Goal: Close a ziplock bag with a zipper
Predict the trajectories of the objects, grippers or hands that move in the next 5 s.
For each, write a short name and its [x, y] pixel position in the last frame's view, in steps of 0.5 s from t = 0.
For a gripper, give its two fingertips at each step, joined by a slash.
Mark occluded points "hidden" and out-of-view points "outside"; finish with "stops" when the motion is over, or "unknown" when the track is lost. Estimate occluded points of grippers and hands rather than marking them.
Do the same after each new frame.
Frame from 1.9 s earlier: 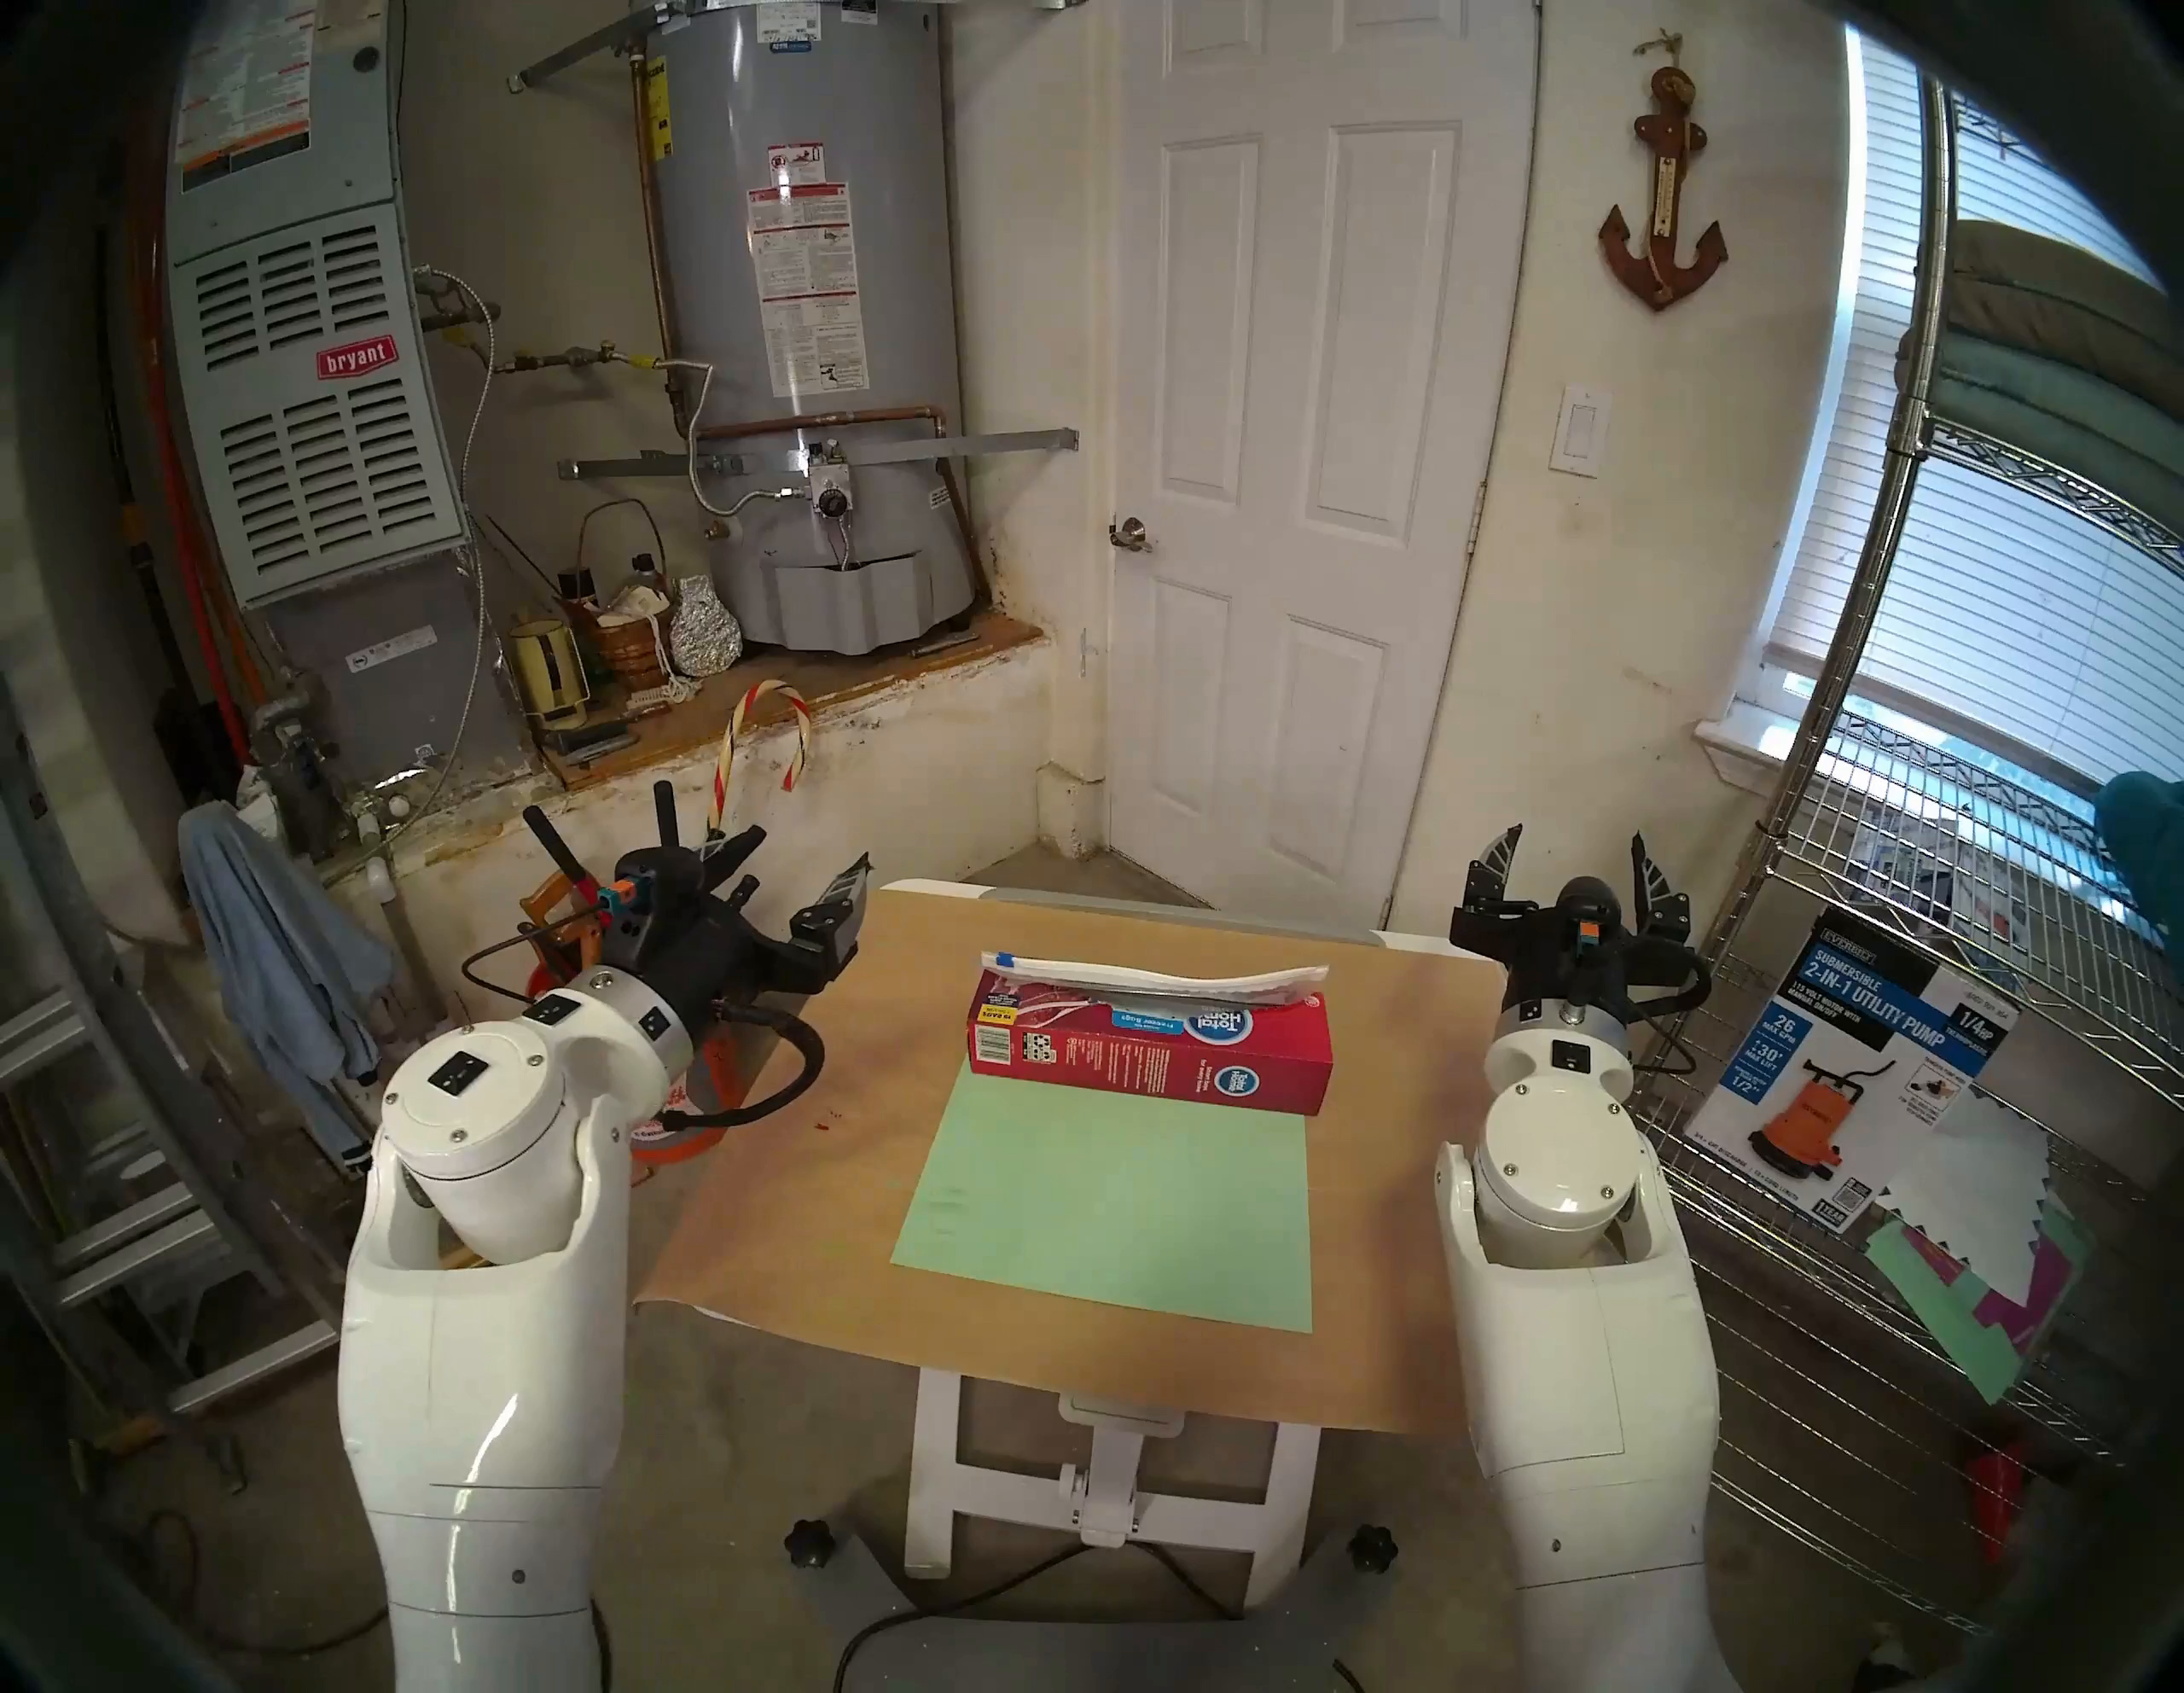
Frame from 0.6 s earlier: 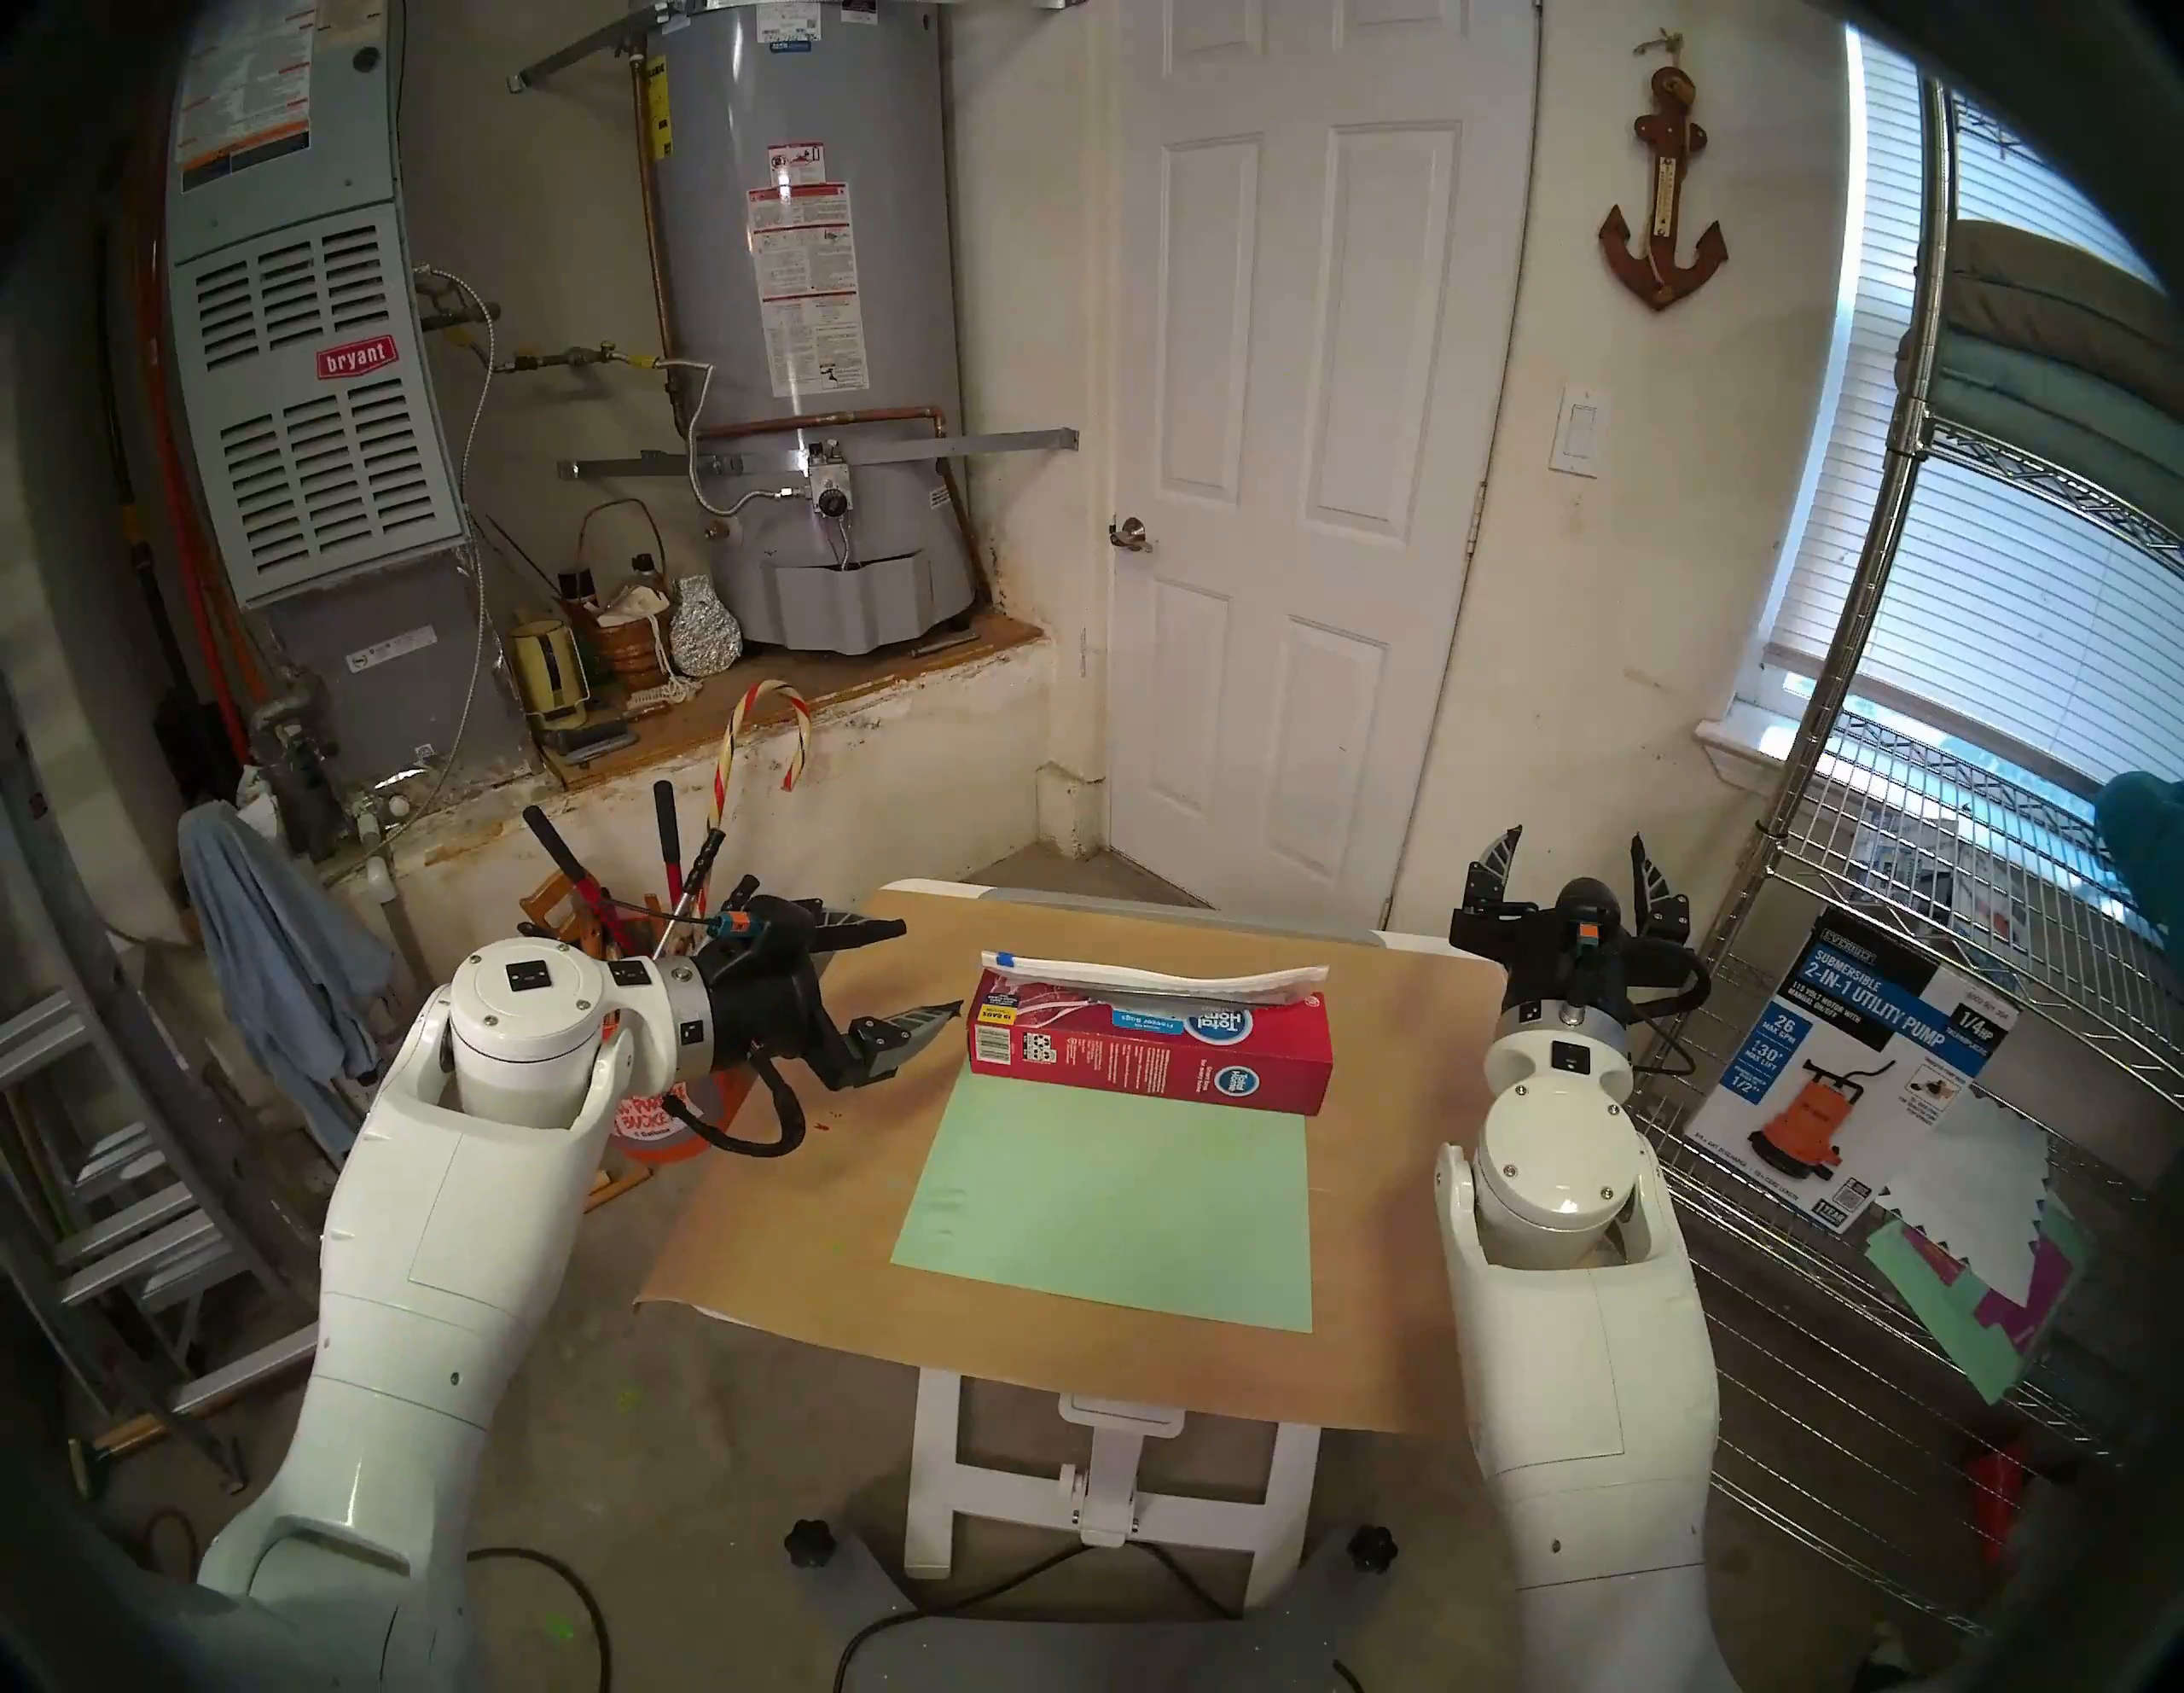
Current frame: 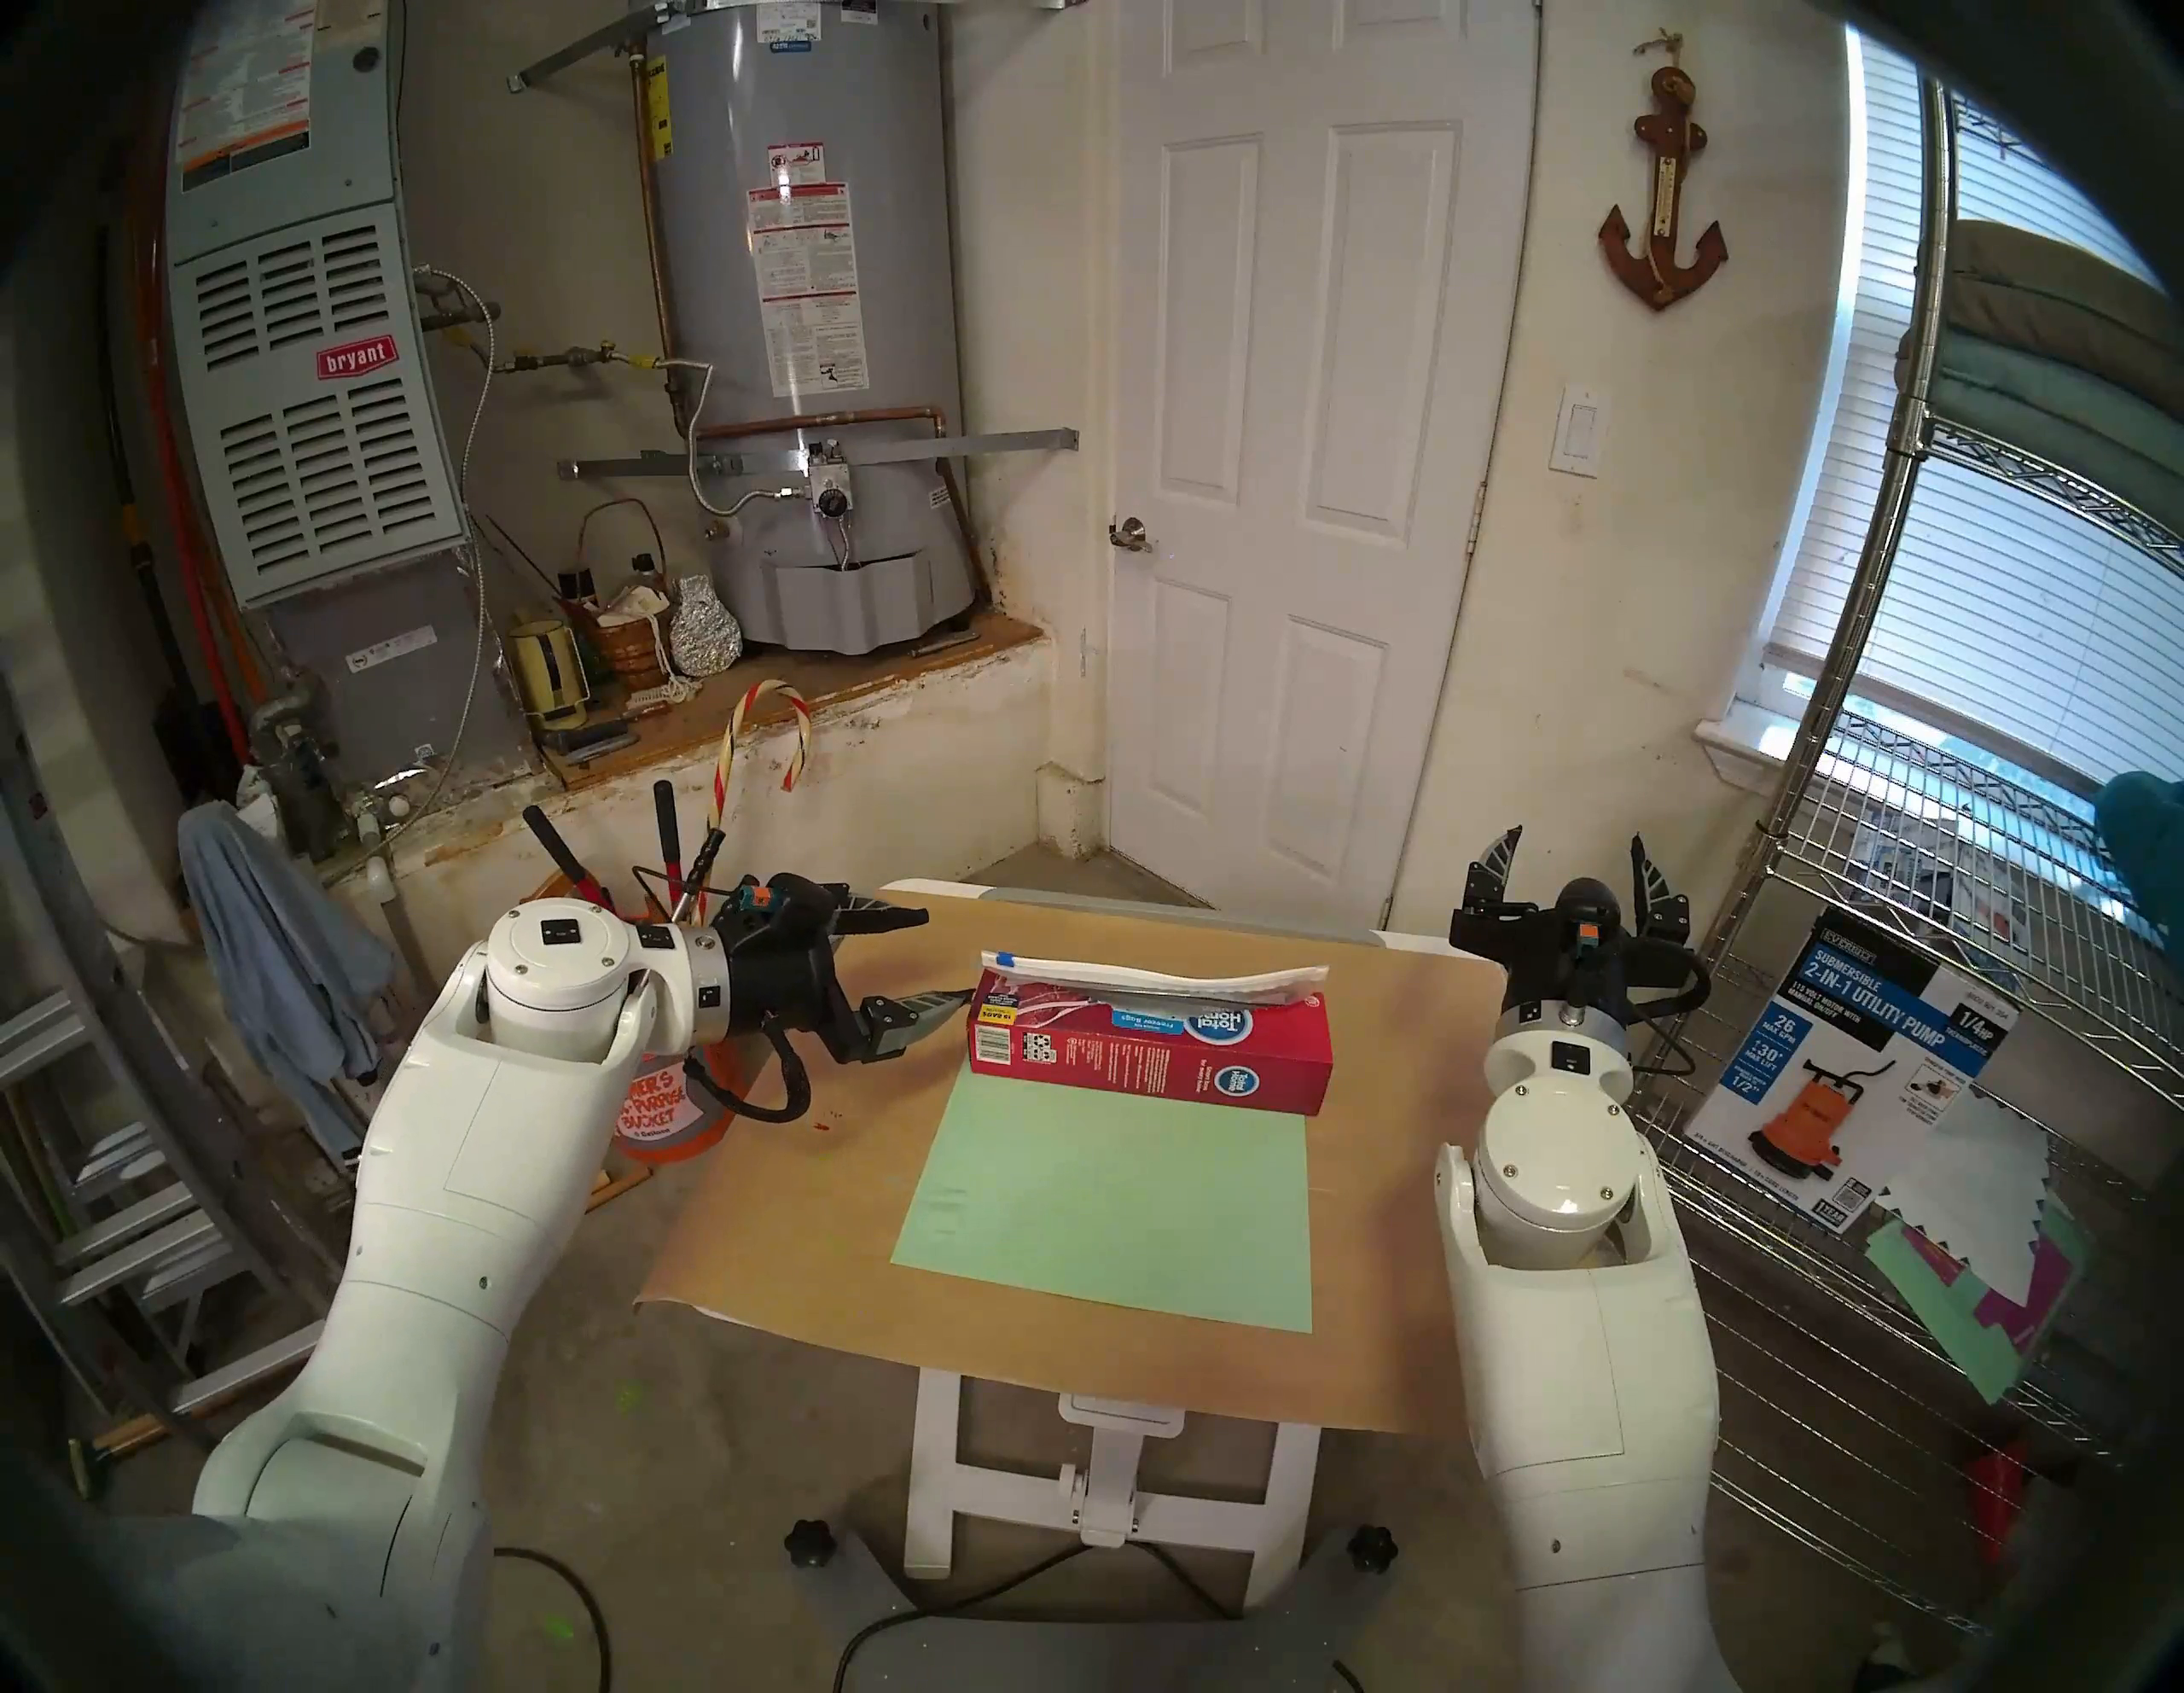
robot's left gripper: [920, 920]/[964, 991] [952, 914]/[991, 983] [966, 910]/[995, 969] [976, 931]/[994, 973] [976, 948]/[990, 984] [988, 949]/[1000, 977] [993, 945]/[1004, 970] [999, 955]/[1002, 962] stops
robot's right gripper: [1632, 845]/[1517, 828] [1632, 845]/[1517, 828] [1632, 845]/[1517, 828] [1632, 845]/[1517, 828] [1632, 845]/[1517, 828] [1632, 845]/[1517, 828] [1632, 845]/[1517, 828] [1632, 845]/[1517, 828] [1562, 795]/[1447, 795] [1315, 750]/[1212, 802] [1130, 798]/[1058, 893]

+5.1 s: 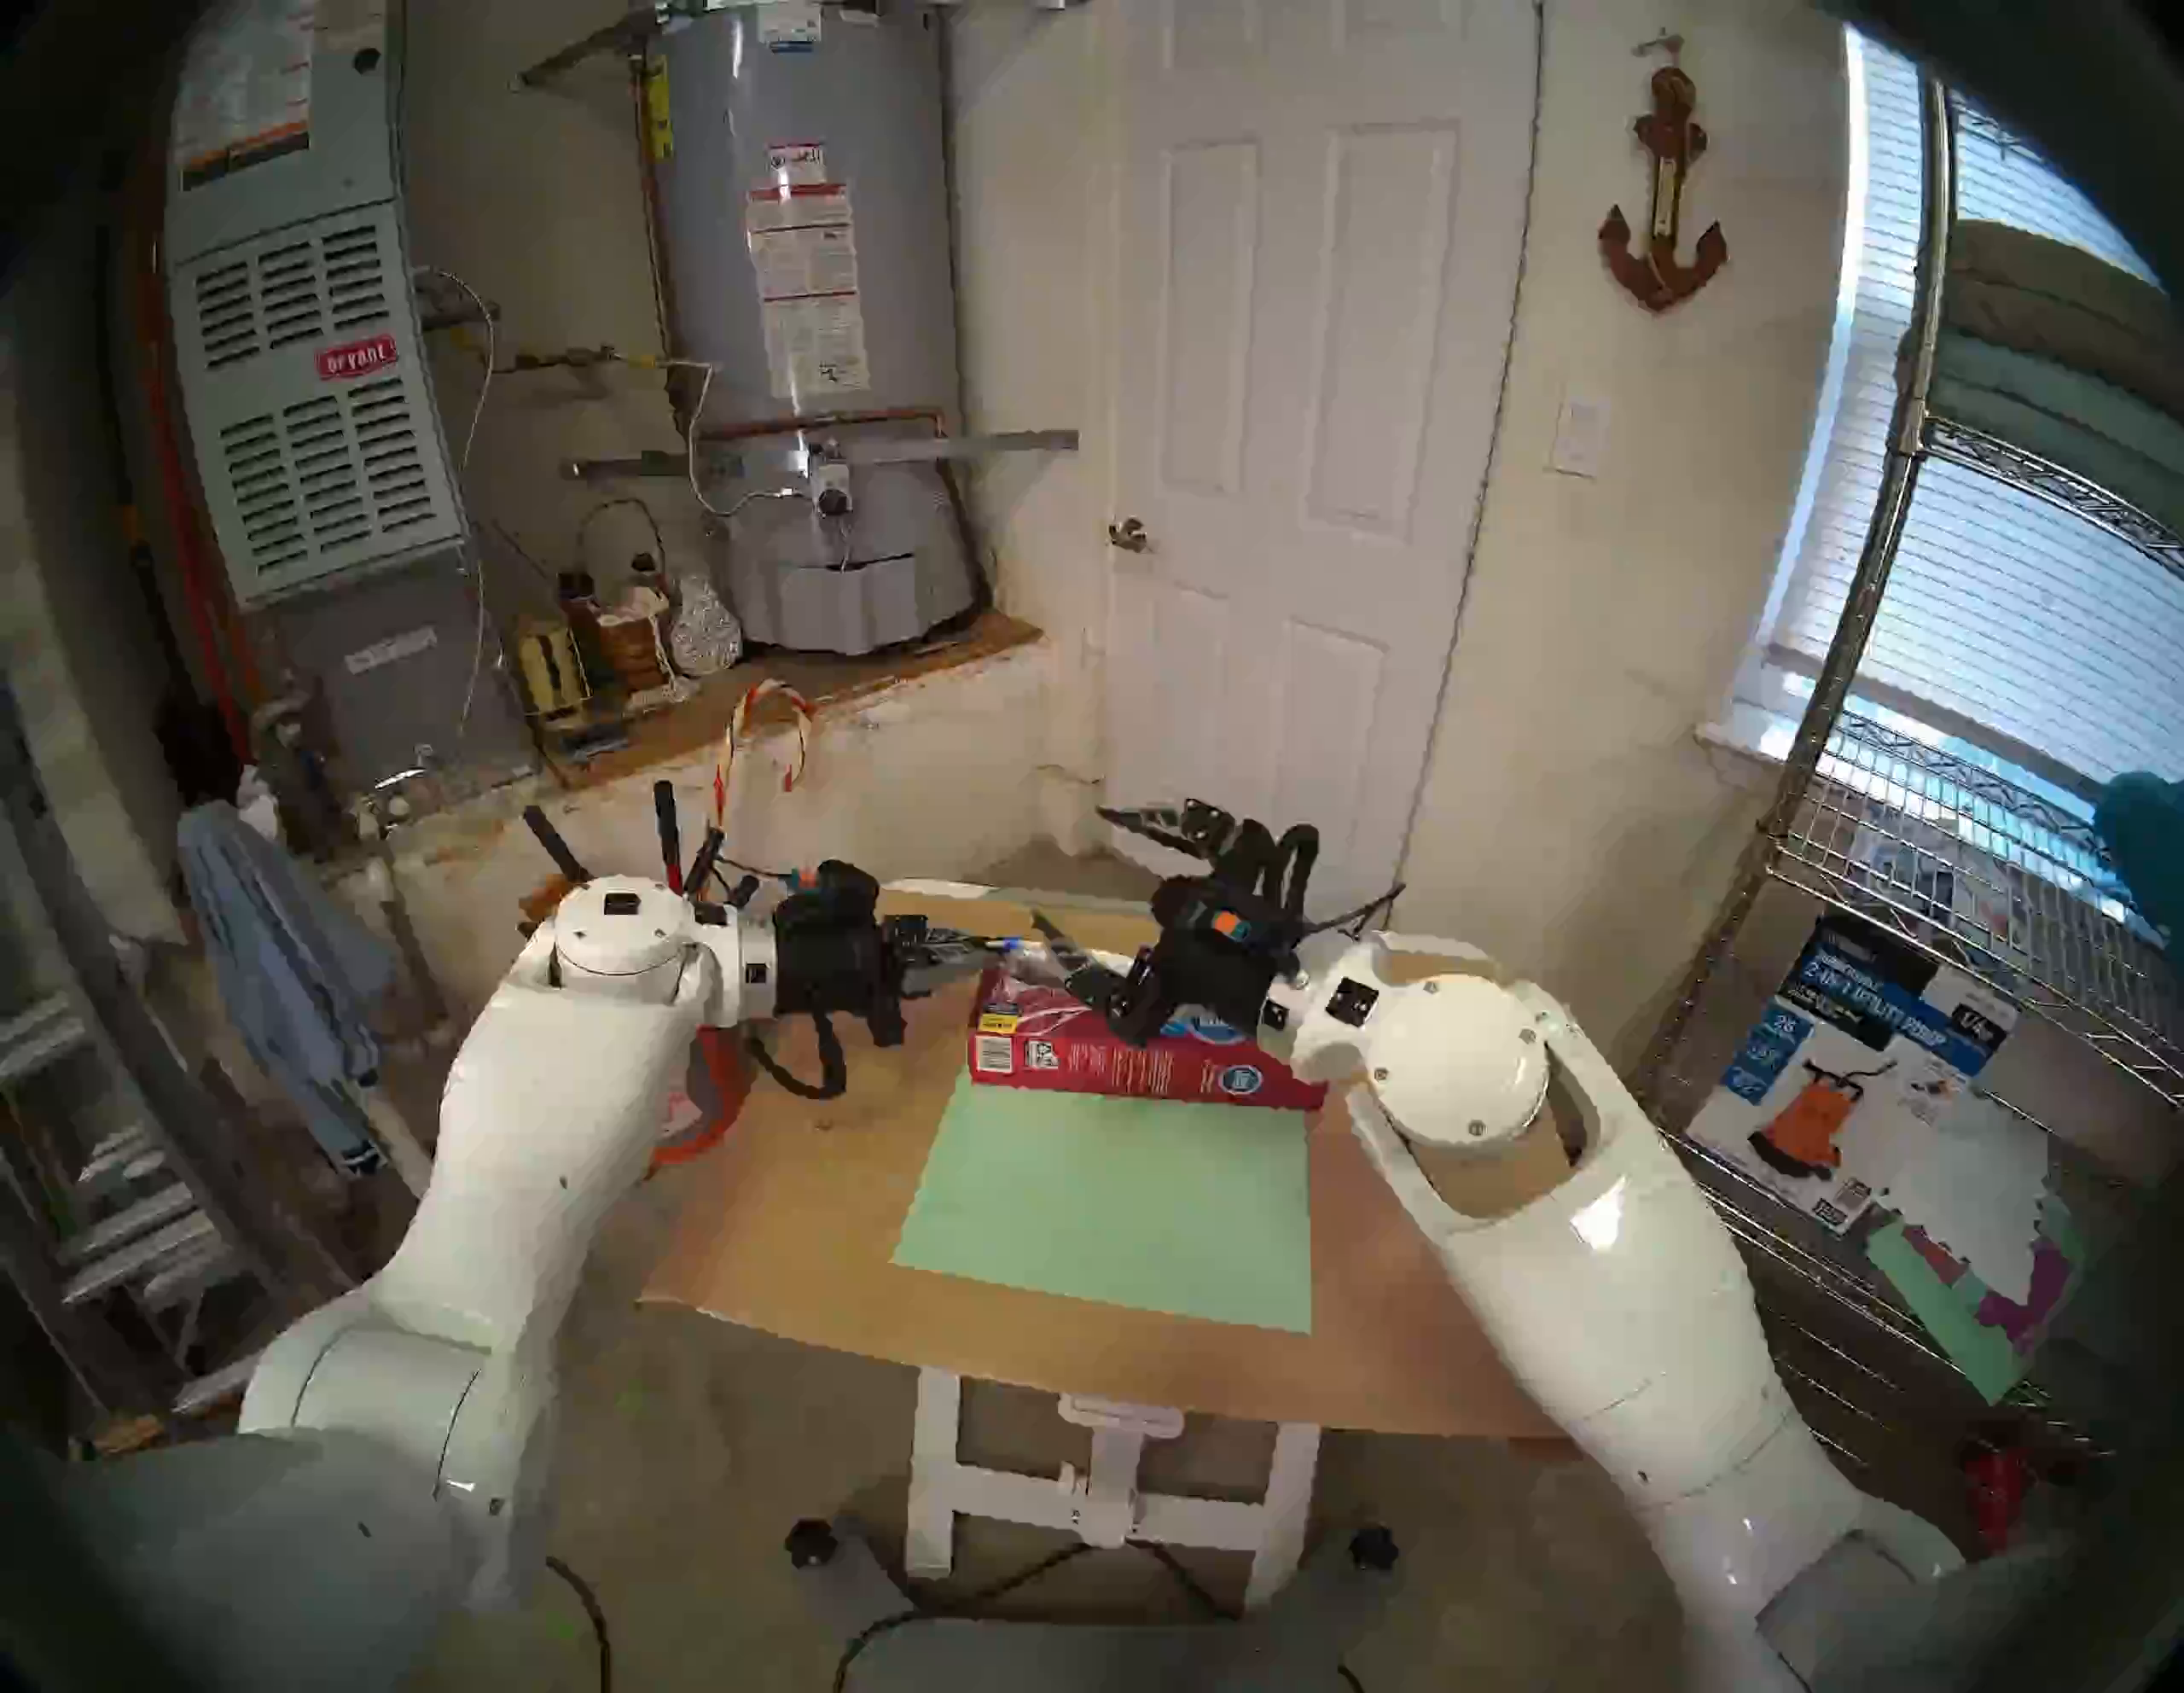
robot's right gripper: [1095, 824]/[1030, 926] [1063, 871]/[1019, 971] [1063, 860]/[1015, 952] [1038, 897]/[993, 992] [1034, 901]/[990, 995] [1016, 918]/[987, 981] [999, 922]/[981, 961] [1001, 918]/[976, 974] [997, 926]/[979, 965] [996, 931]/[981, 963] [994, 942]/[992, 946]

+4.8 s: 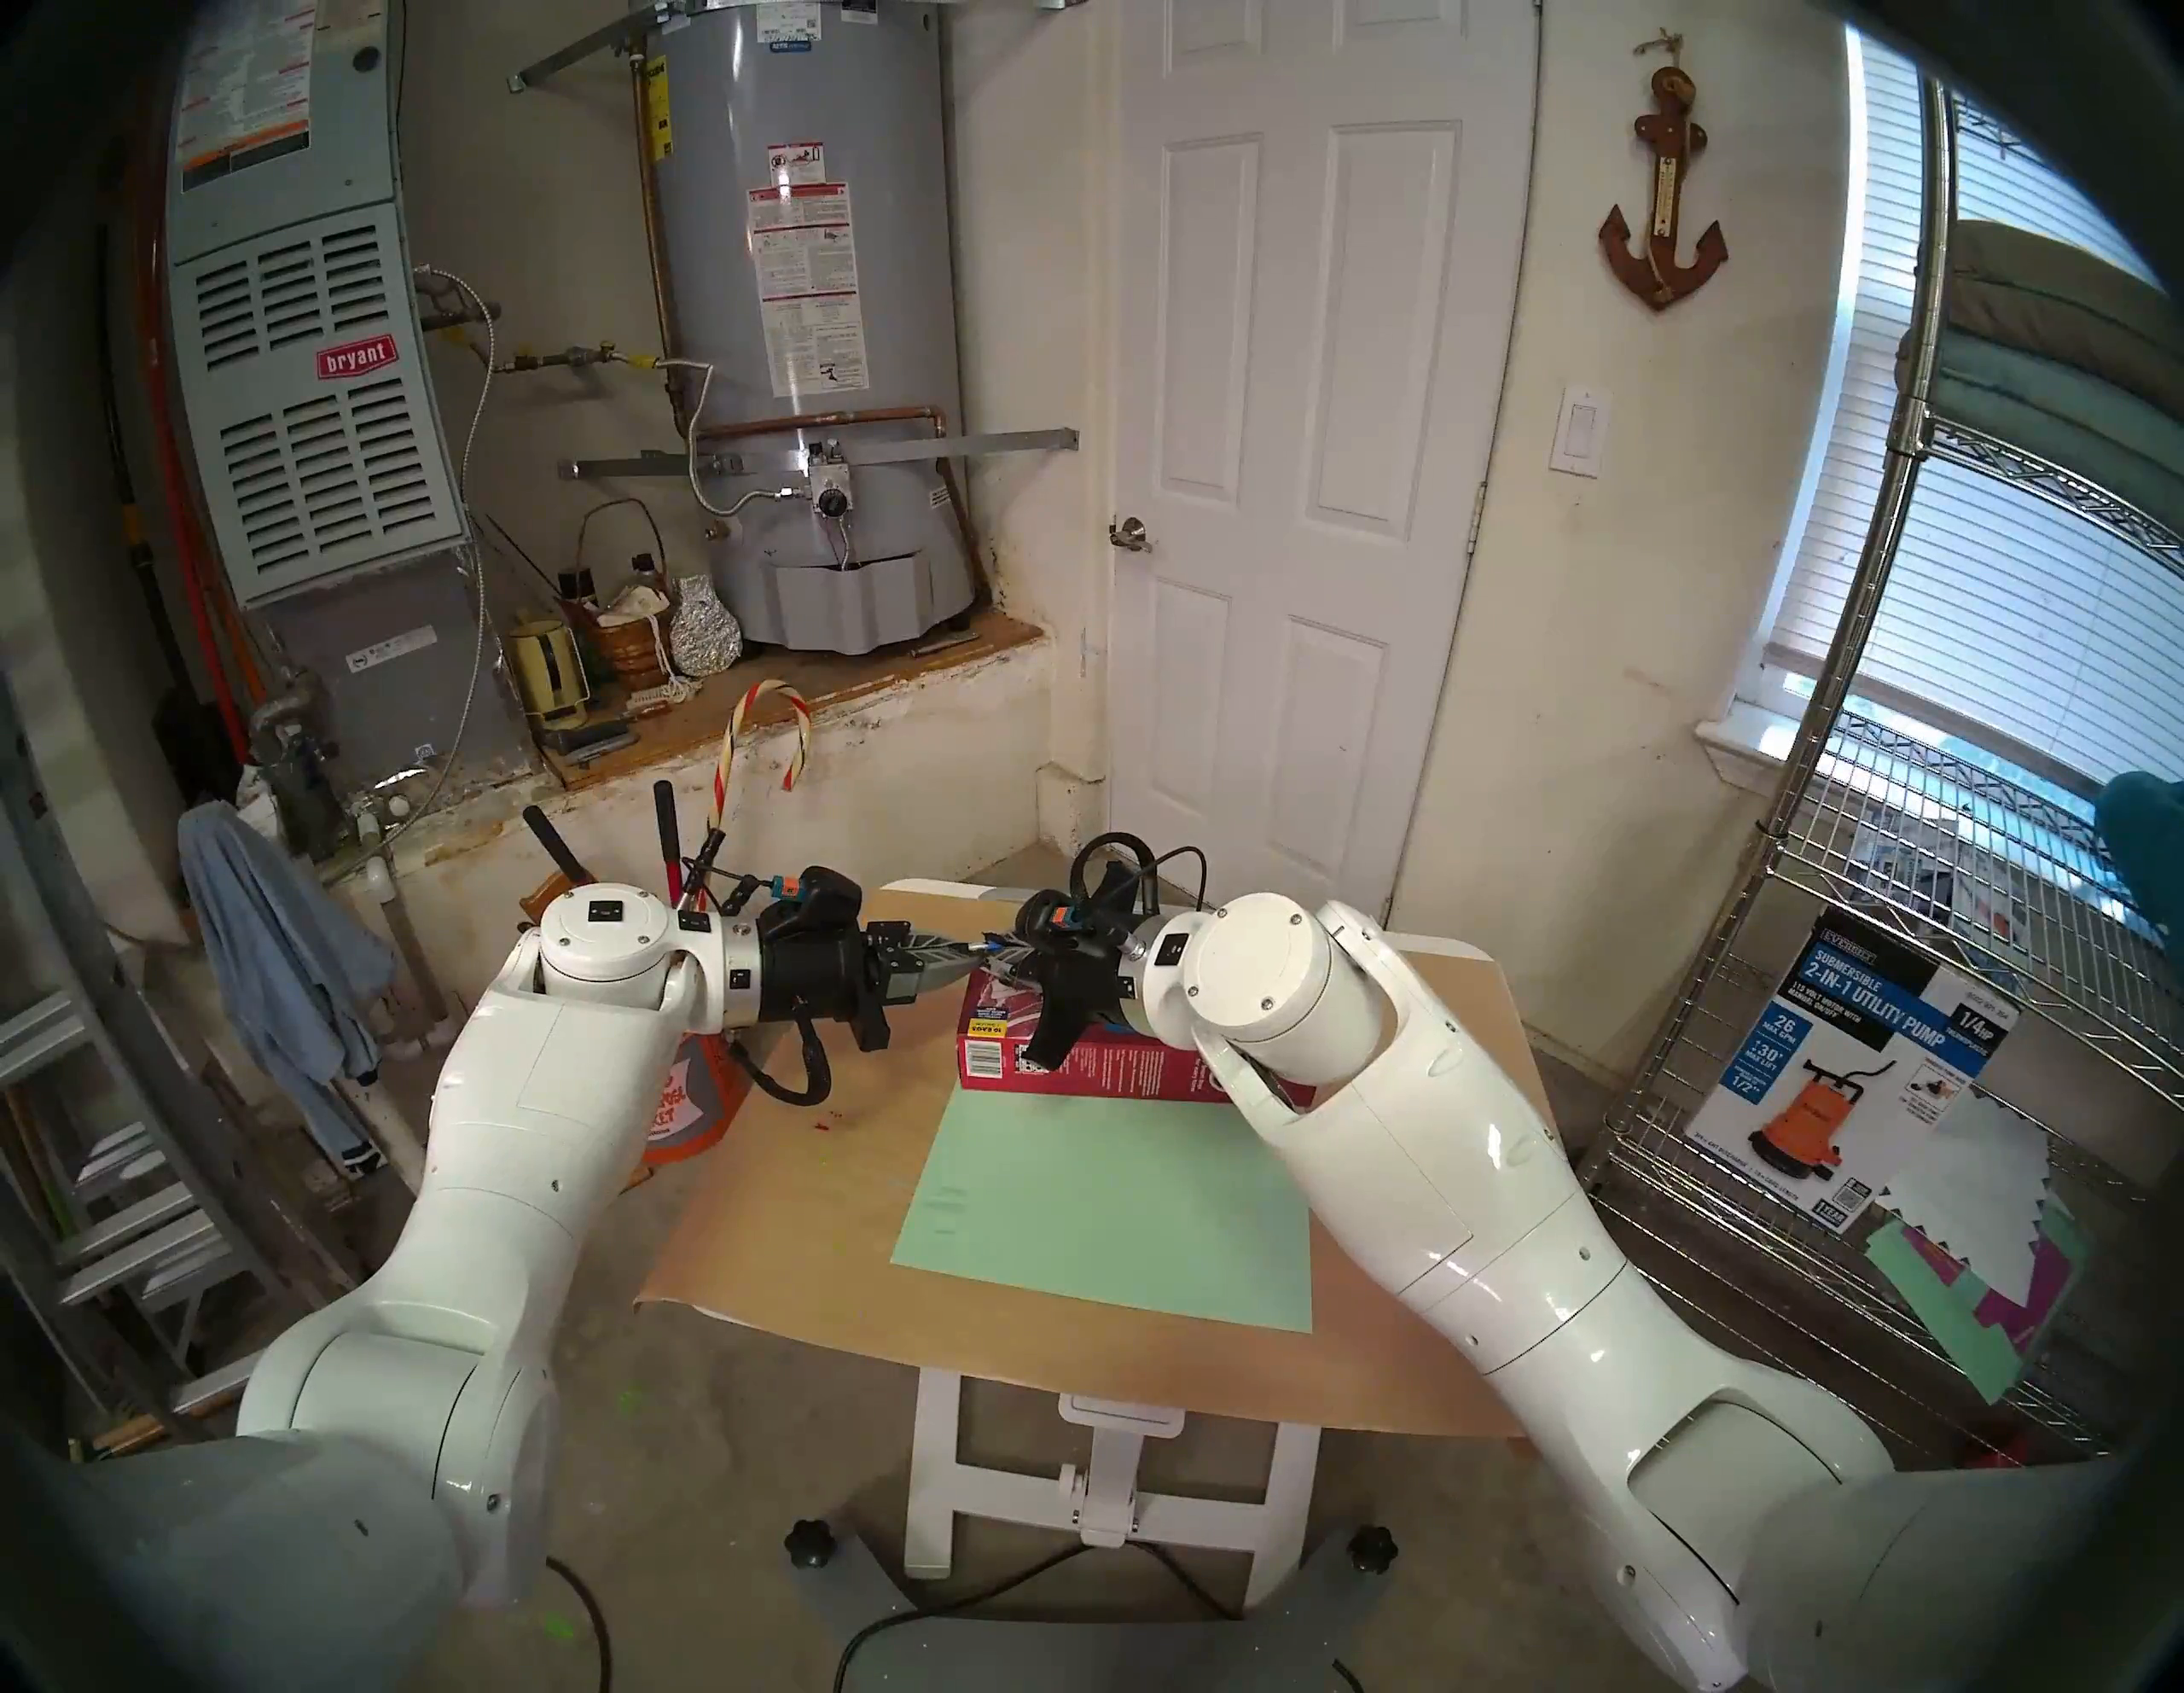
clear ziplock bag with blue slider: [1130, 983] [1132, 983] [1132, 984] [1130, 987] [1137, 987] [1157, 987] stops
robot's left gripper: [981, 952]/[982, 955] [984, 948]/[985, 950] [982, 951]/[983, 954] [978, 954]/[979, 956] [978, 944]/[980, 946] [976, 941]/[977, 943] [964, 938]/[966, 940] [961, 940]/[962, 942] [988, 906]/[1023, 971] [1019, 923]/[1050, 988] [1030, 924]/[1041, 946]
robot's right gripper: [994, 938]/[987, 954] [1000, 942]/[999, 945] [1011, 946]/[1009, 950] [1004, 943]/[1003, 946] [1016, 943]/[1014, 947] [1034, 944]/[1033, 947] [1088, 945]/[1087, 948] [1108, 945]/[1106, 948] [1083, 946]/[1081, 950] stops

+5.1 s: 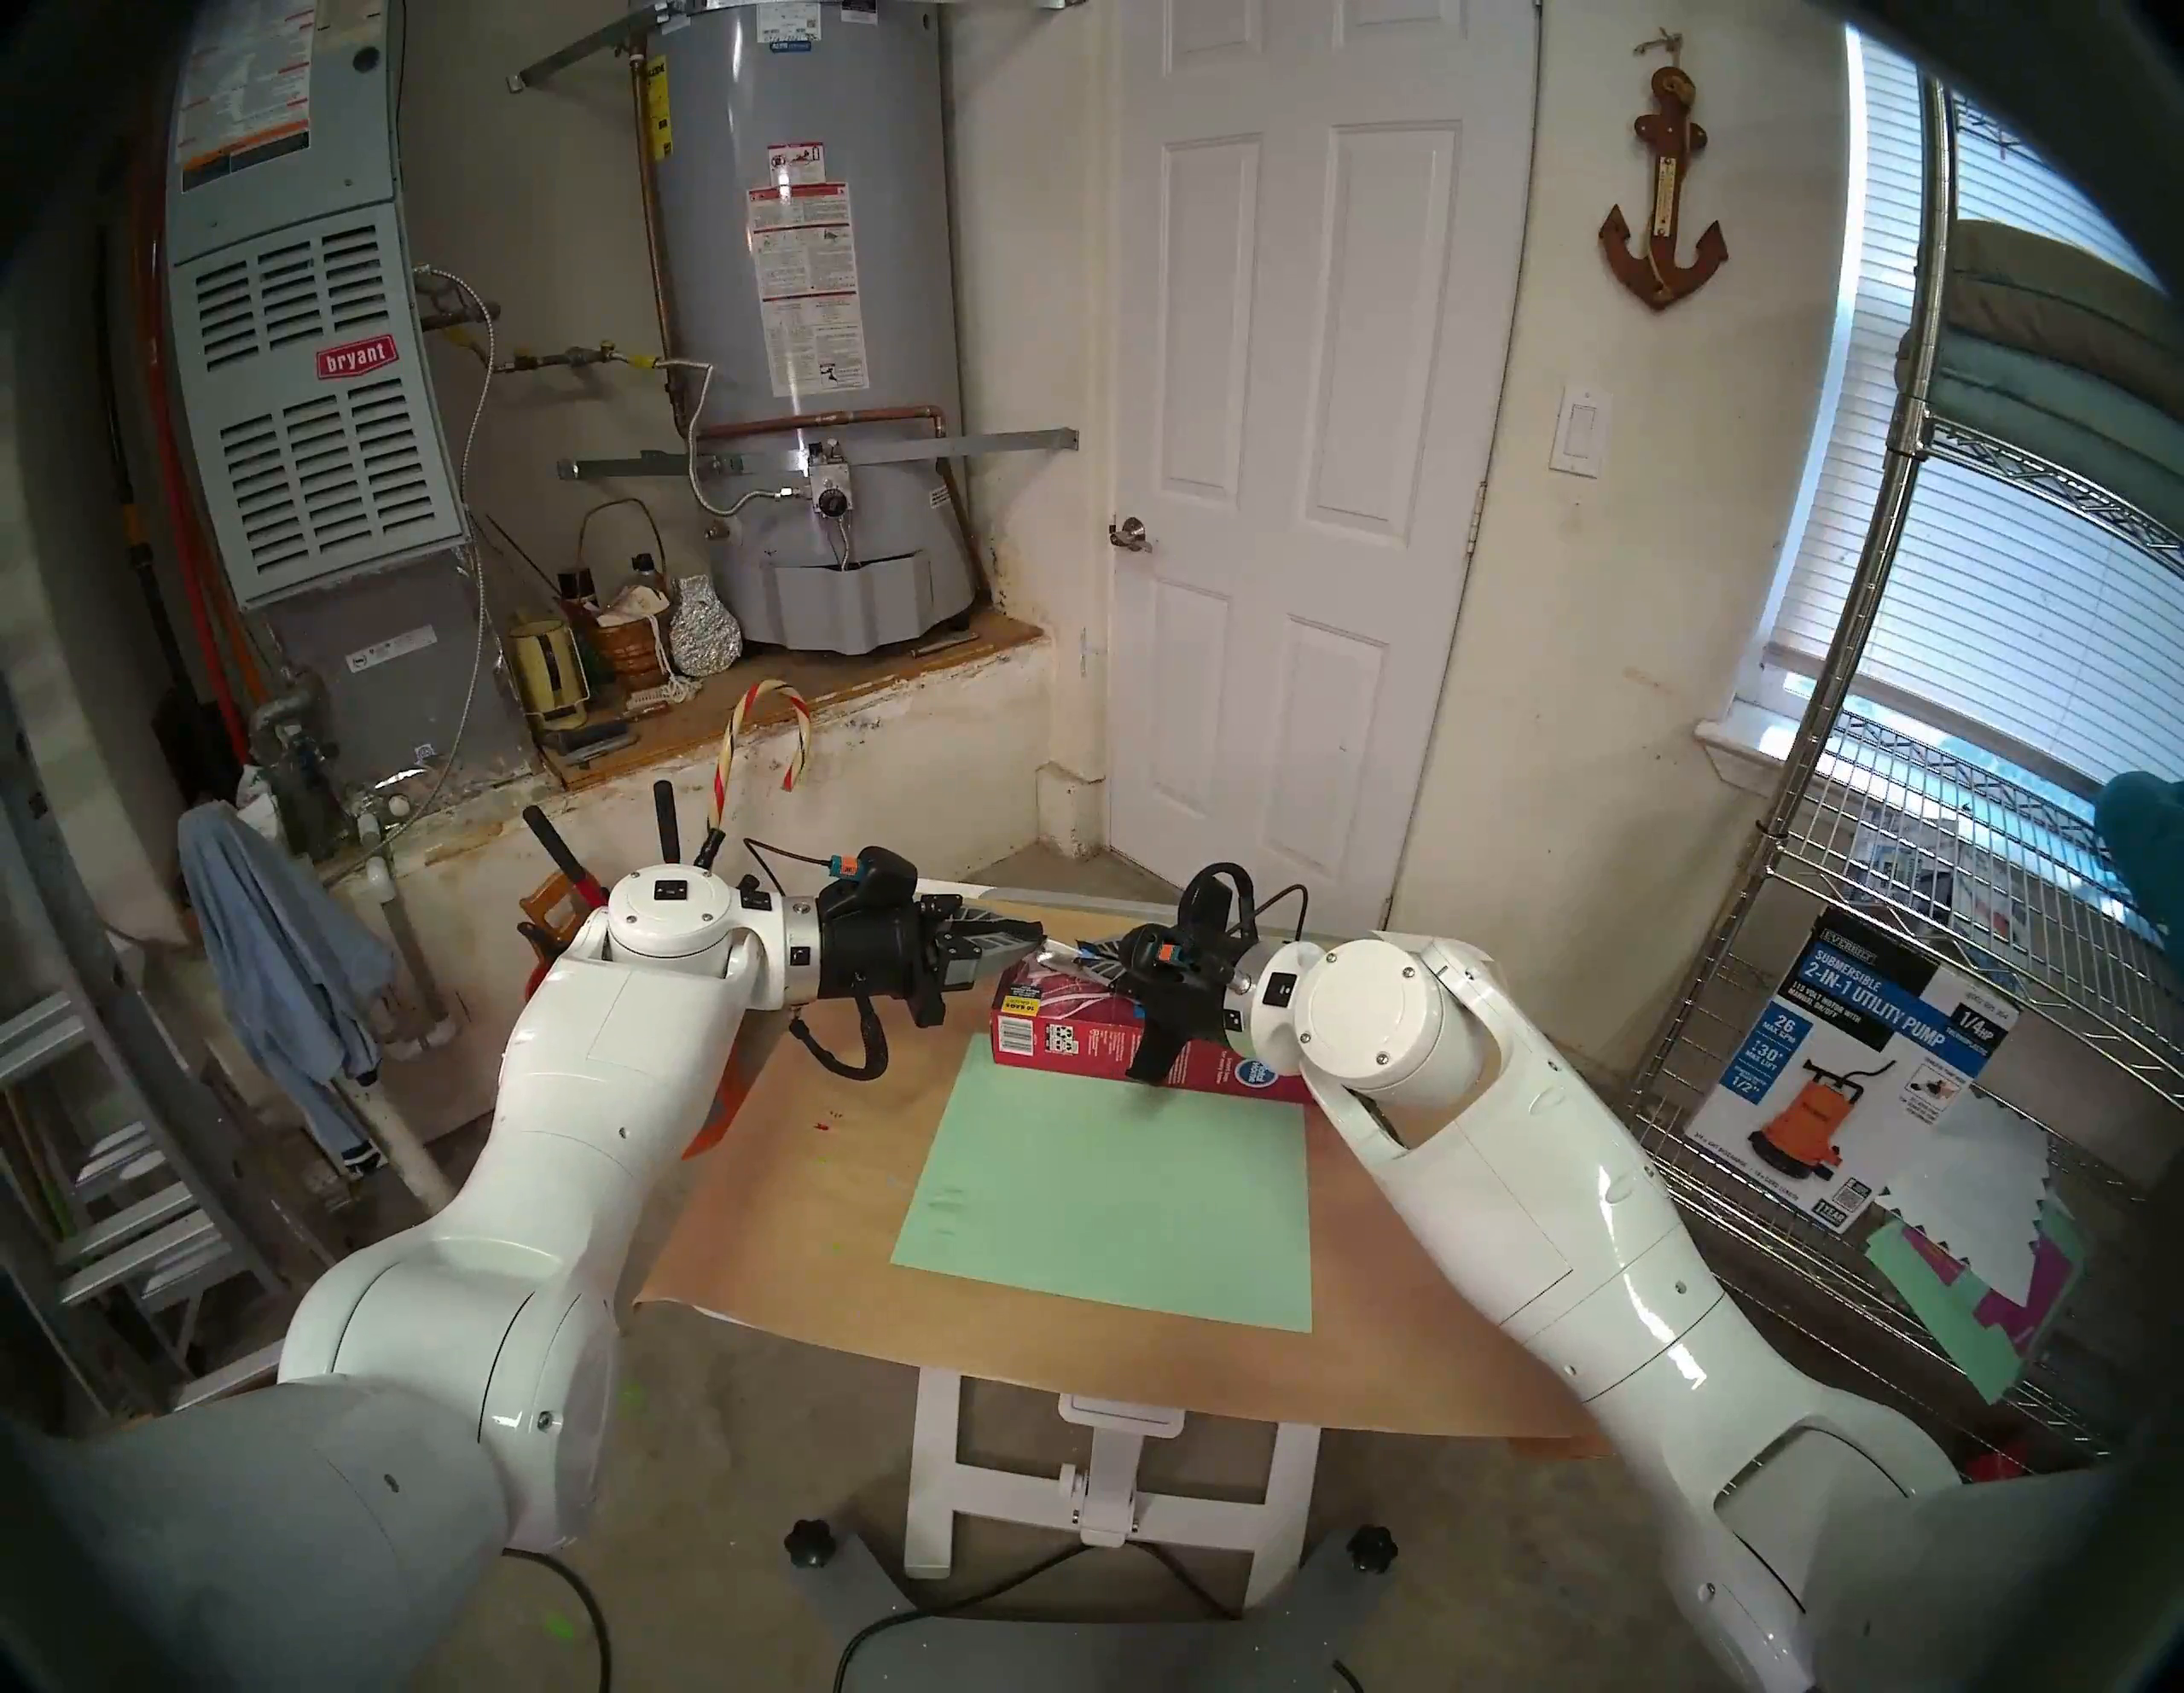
robot's left gripper: [1031, 923]/[1040, 944] [1029, 925]/[1038, 944] [1025, 921]/[1041, 957] [1028, 932]/[1041, 964] [1031, 939]/[1040, 958] [1032, 941]/[1033, 943] [1023, 936]/[1024, 938] [1014, 938]/[1015, 940] [1006, 938]/[1007, 940] stops
robot's right gripper: [1084, 952]/[1083, 955] [1082, 953]/[1081, 956] [1081, 950]/[1079, 953] [1082, 947]/[1081, 950] [1084, 945]/[1083, 948] [1081, 948]/[1080, 951] [1083, 941]/[1082, 944] [1116, 942]/[1115, 945] [1181, 952]/[1180, 956] [1235, 951]/[1233, 955] [1275, 966]/[1274, 970]

